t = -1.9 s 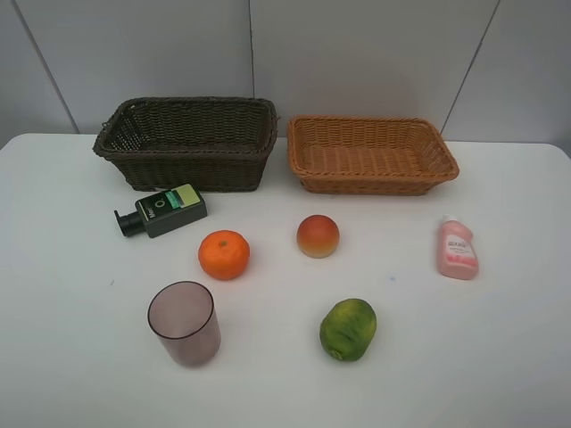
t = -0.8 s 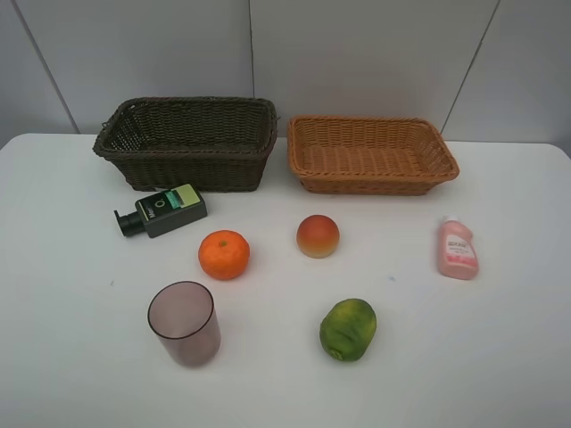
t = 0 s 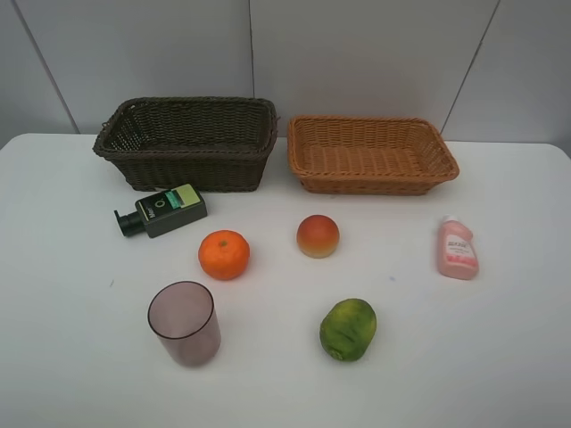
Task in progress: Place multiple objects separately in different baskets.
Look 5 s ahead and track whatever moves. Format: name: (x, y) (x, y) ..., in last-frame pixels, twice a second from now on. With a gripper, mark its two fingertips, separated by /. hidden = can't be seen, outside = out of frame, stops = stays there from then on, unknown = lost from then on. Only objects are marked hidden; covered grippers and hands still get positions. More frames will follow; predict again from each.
pink bottle: (457, 249) (457, 249) (457, 249) (457, 249) (457, 249) (457, 249) (457, 249) (458, 249) (459, 250) (455, 242) (413, 188)
right gripper: outside outside outside (404, 189)/(467, 198) (414, 218)/(476, 219) (427, 237)/(490, 241) (430, 245)/(485, 246) (433, 252)/(481, 251) (435, 258)/(477, 254) (431, 249)/(474, 244) (386, 198)/(431, 185)

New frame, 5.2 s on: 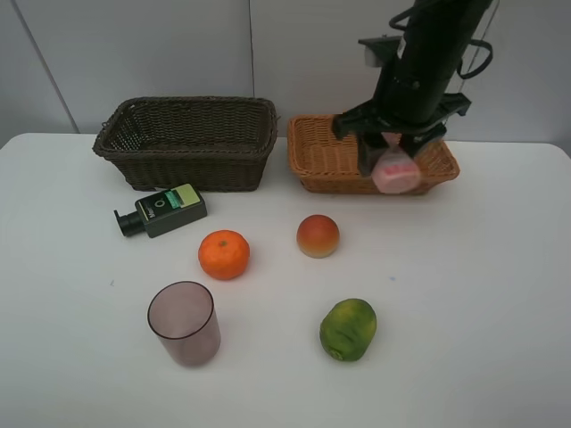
pink bottle: (393, 163) (272, 101) (230, 93) (225, 116) (222, 130) (220, 144) stops
right gripper: (365, 175)/(410, 159) (249, 108)/(291, 100) (215, 110)/(252, 105) (216, 132)/(254, 126) (229, 139)/(272, 128) (242, 146)/(290, 129) (268, 193)/(322, 169) (289, 239)/(351, 226) (289, 232)/(350, 228) (294, 235)/(346, 233) (299, 243)/(343, 239)

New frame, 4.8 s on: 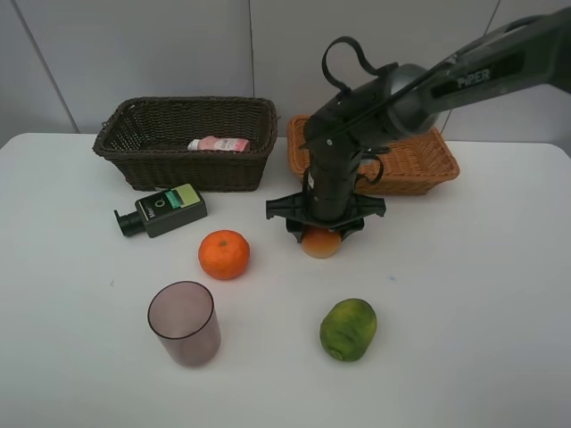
red-yellow peach: (321, 237) (321, 237) (328, 229) (358, 173) (381, 118) (373, 139) (366, 155) (362, 158) stops
right gripper: (299, 243)/(343, 239) (299, 243)/(343, 239) (306, 236)/(351, 225) (335, 184)/(381, 167) (360, 124)/(404, 116) (351, 145)/(394, 140) (345, 158)/(390, 155) (346, 159)/(400, 160) (342, 194)/(404, 198) (334, 248)/(403, 254) (324, 289)/(398, 296)

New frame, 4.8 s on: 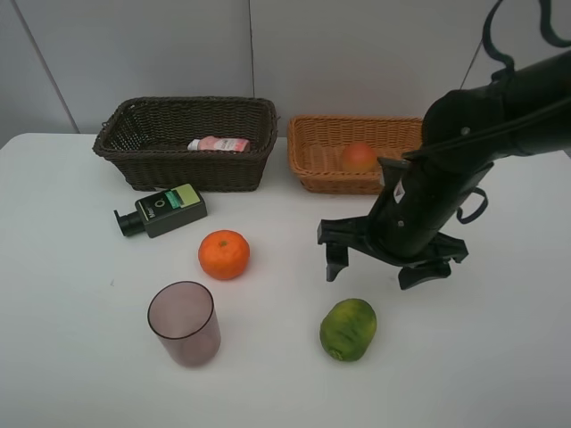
green mango: (348, 329) (348, 329) (348, 329) (349, 329) (350, 330) (348, 318) (348, 271) (357, 164) (349, 117) (336, 130) (323, 143)
right gripper: (329, 281)/(402, 288) (316, 301)/(391, 309) (309, 321)/(385, 329) (313, 335)/(383, 342) (319, 338)/(377, 344) (317, 328)/(375, 329) (318, 287)/(373, 276) (331, 183)/(381, 163) (328, 128)/(371, 116) (317, 137)/(360, 127) (305, 147)/(350, 138)

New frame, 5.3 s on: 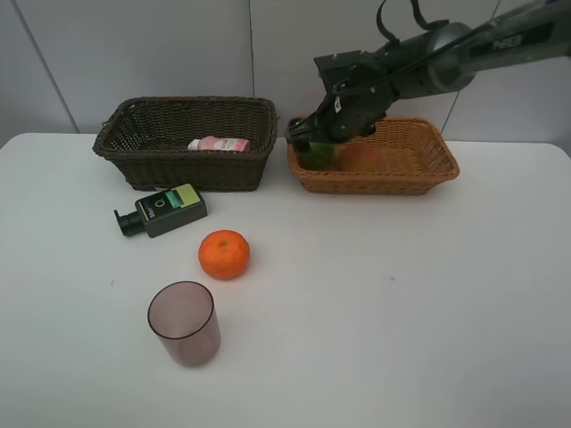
right gripper: (299, 152)/(344, 144) (320, 135)/(380, 133) (450, 136)/(529, 144) outside outside outside outside outside outside outside outside

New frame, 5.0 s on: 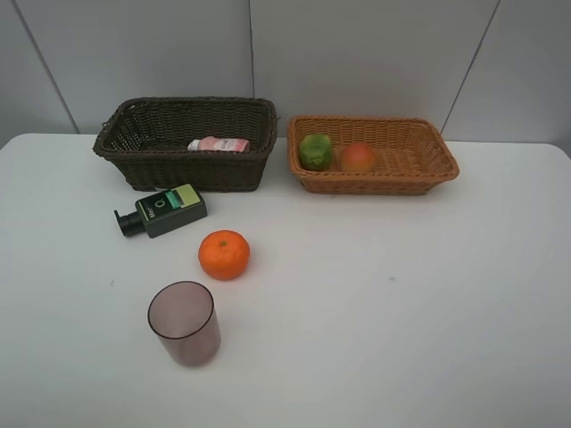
left gripper: outside outside (114, 191)/(100, 164) (144, 205)/(128, 181) (158, 216)/(141, 193) (163, 220)/(146, 196) (169, 222)/(150, 197) (174, 224)/(154, 198) (176, 227)/(155, 199) stops

